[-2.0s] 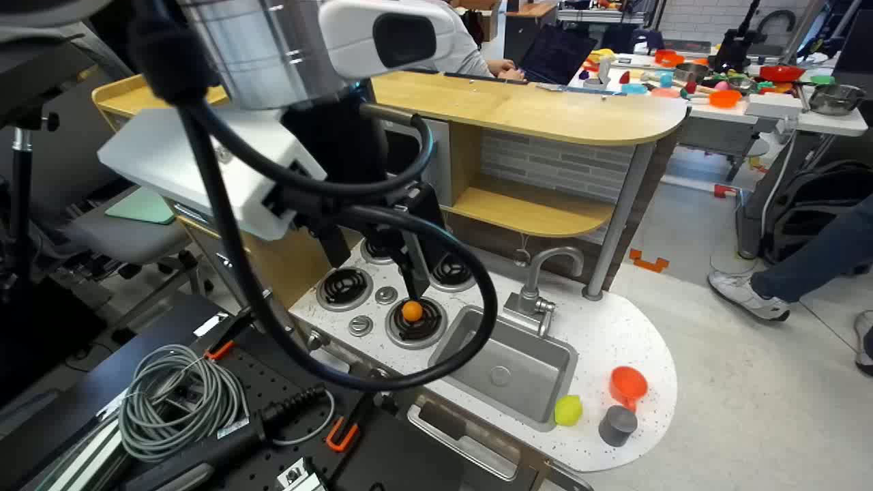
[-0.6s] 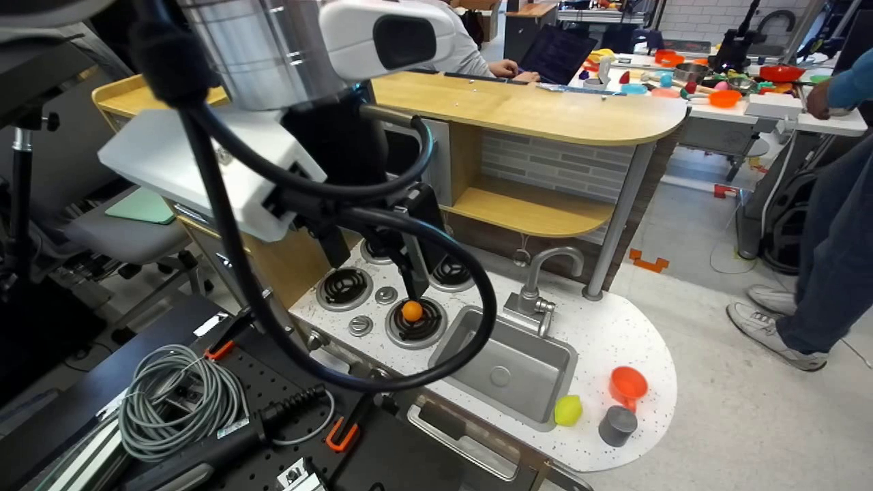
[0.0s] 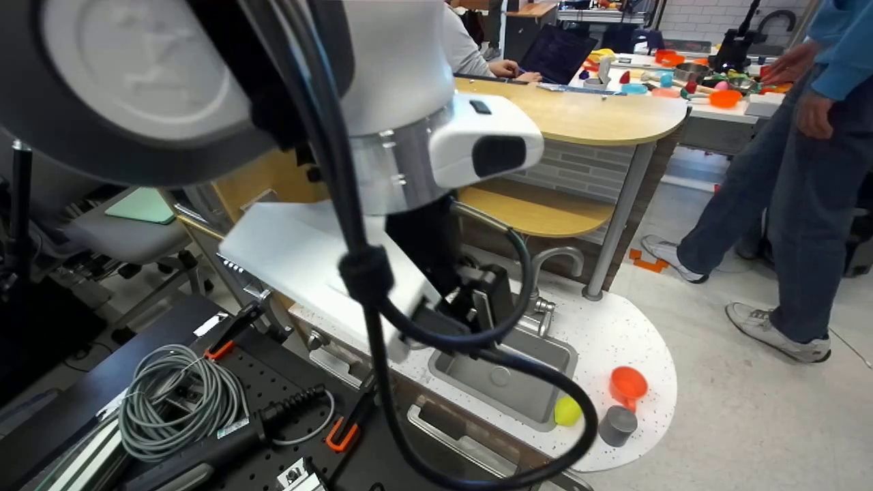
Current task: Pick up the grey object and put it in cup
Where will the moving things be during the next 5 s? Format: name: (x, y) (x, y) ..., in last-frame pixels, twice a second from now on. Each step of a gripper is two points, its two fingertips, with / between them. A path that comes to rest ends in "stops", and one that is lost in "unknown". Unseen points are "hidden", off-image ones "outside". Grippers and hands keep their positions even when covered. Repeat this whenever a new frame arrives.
grey cylinder: (618, 426) hidden hidden hidden hidden hidden hidden (637, 413) (643, 396) (631, 379) (623, 362)
gripper: (477, 348)/(404, 313) (585, 432)/(503, 386) (647, 490)/(570, 442) outside/(603, 449) (674, 456)/(613, 419) (670, 447)/(611, 411) (654, 433)/(603, 403) (649, 421)/(622, 407) (668, 399)/(641, 385) (650, 383)/(625, 369) (640, 368)/(615, 358)

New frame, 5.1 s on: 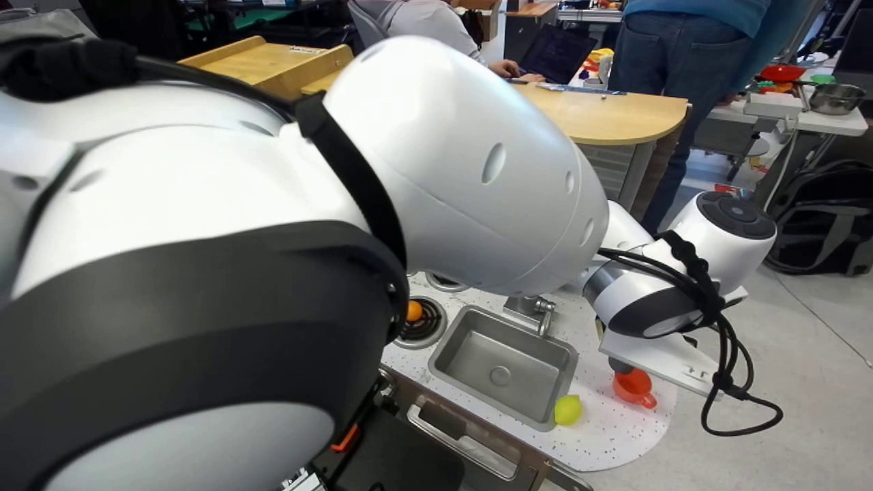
grey cylinder: (622, 357) (628, 362) (629, 368) (630, 374) (632, 375) (632, 375) (632, 375) (639, 378) (658, 386) (677, 395) (679, 405)
gripper: (639, 361)/(615, 351) (645, 365)/(620, 355) (647, 371)/(623, 361) (653, 380)/(622, 367) (678, 386)/(621, 364) (676, 384)/(619, 362) (664, 380)/(615, 362) (655, 380)/(628, 370) (679, 367)/(649, 358) (717, 360)/(681, 350) (707, 414)/(669, 399)

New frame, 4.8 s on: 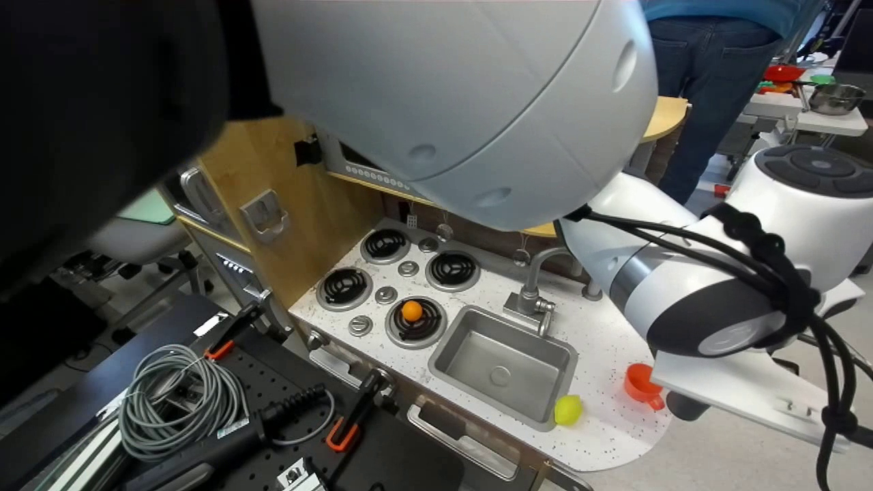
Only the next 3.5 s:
grey cylinder: (689, 400) (664, 413) (640, 426) (617, 437) (617, 430) stops
gripper: (721, 393)/(682, 380) (682, 429)/(646, 414) (651, 446)/(619, 430) (643, 435)/(612, 420) (643, 427)/(609, 412) (675, 428)/(611, 401) (728, 424)/(646, 388) (721, 425)/(632, 383)

